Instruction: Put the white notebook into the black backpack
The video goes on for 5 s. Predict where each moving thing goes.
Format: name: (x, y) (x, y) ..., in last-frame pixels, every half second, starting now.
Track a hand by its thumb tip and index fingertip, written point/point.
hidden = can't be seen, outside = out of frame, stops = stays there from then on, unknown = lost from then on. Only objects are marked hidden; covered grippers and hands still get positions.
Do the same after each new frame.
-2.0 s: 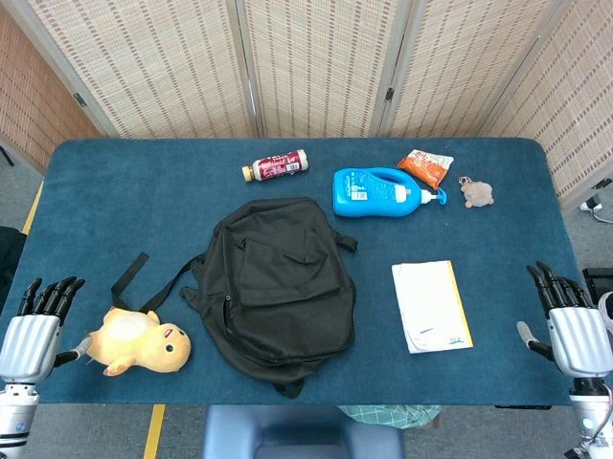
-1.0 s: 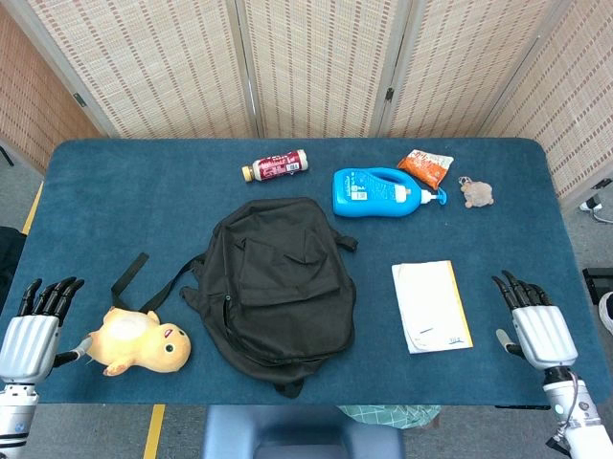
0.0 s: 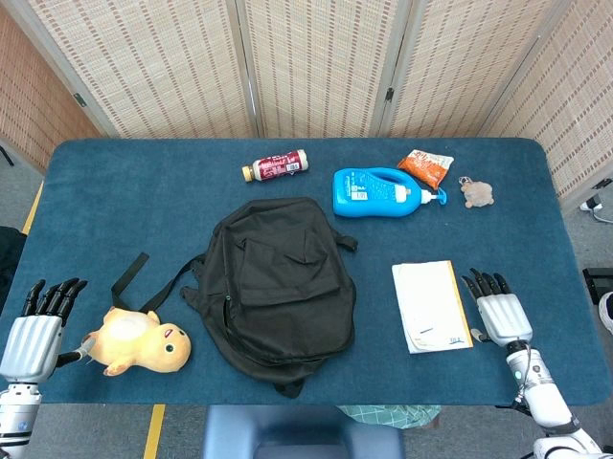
white notebook: (432, 307) (418, 301) (405, 295) (401, 294) (400, 294) (400, 294) (400, 293) (398, 291) (390, 283) (383, 281) (381, 281)
right hand: (472, 330)/(463, 276) (453, 331)/(438, 279) (427, 330)/(407, 282) (428, 326)/(408, 280) (428, 320)/(409, 283) (424, 324)/(404, 289) (421, 323)/(401, 288) (416, 319)/(396, 285) (408, 310)/(386, 276) (394, 309)/(370, 276) (390, 310)/(369, 284)

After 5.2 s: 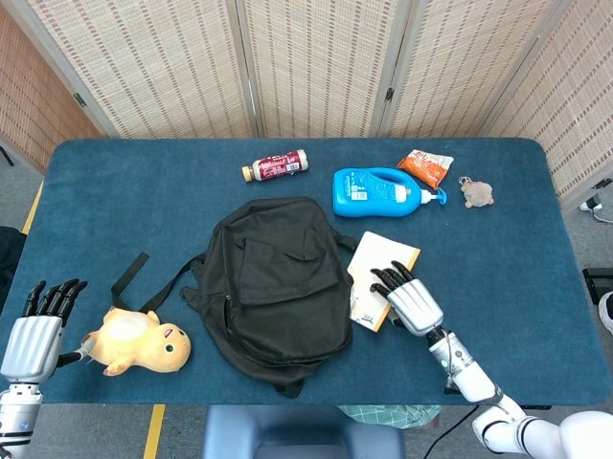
white notebook: (380, 281) (385, 282) (391, 278) (403, 266) (411, 246) (414, 238) (413, 242) (413, 245) (408, 256) (382, 290) (330, 314)
left hand: (94, 339)/(87, 282) (95, 338)/(88, 281) (108, 331)/(107, 274) (151, 317)/(165, 262) (205, 340)/(234, 294) (241, 358)/(275, 317) (260, 360)/(288, 320) (271, 344)/(282, 322) (271, 321)/(275, 306) (259, 286)/(256, 270) (253, 268)/(247, 254)
right hand: (389, 310)/(371, 288) (393, 308)/(384, 297) (405, 298)/(398, 287) (422, 274)/(416, 259) (432, 252)/(426, 236) (436, 243)/(430, 228) (435, 245)/(429, 230) (436, 248)/(429, 233) (437, 267)/(427, 246) (417, 301)/(401, 276) (360, 316)/(346, 298)

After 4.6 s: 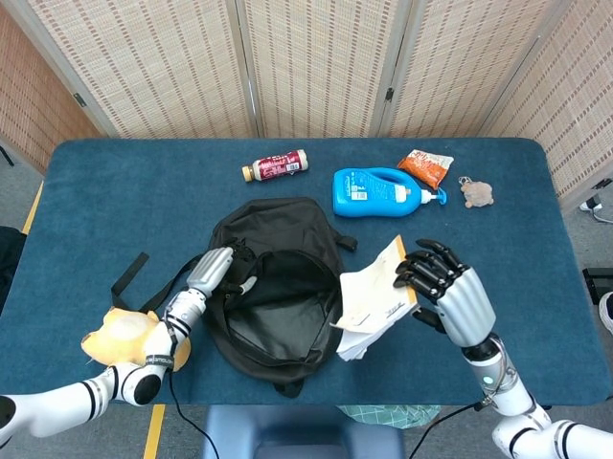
white notebook: (375, 298) (319, 317) (271, 333) (270, 335) (290, 333) (298, 325) (285, 314) (274, 308) (278, 302) (281, 292) (284, 288)
left hand: (256, 278)/(251, 262) (253, 266)/(246, 252) (250, 256)/(241, 243) (248, 254)/(239, 241) (246, 256)/(237, 242) (244, 258)/(236, 245) stops
right hand: (412, 308)/(395, 283) (347, 317)/(333, 301) (292, 325)/(282, 316) (289, 328)/(279, 320) (314, 335)/(303, 326) (324, 332)/(312, 322) (305, 327)/(293, 316) (288, 326)/(277, 316) (292, 318)/(281, 309) (295, 308)/(286, 298) (299, 306)/(280, 283)

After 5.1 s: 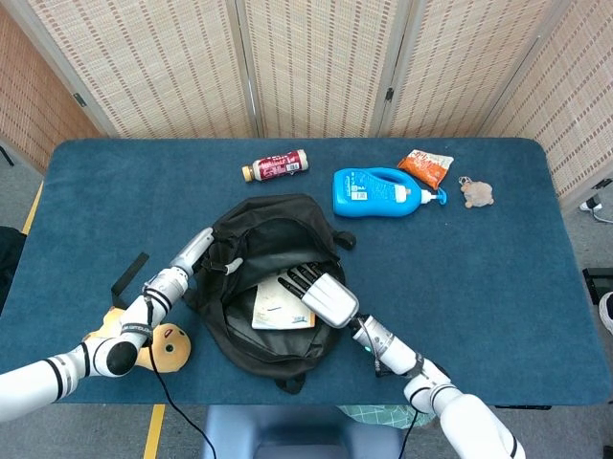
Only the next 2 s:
left hand: (242, 259)/(234, 245) (241, 263)/(235, 248) (237, 281)/(239, 251) (213, 281)/(218, 244) (153, 275)/(153, 238)
right hand: (300, 306)/(279, 279) (308, 312)/(281, 283) (365, 313)/(335, 279) (405, 310)/(375, 268) (443, 306)/(429, 251)

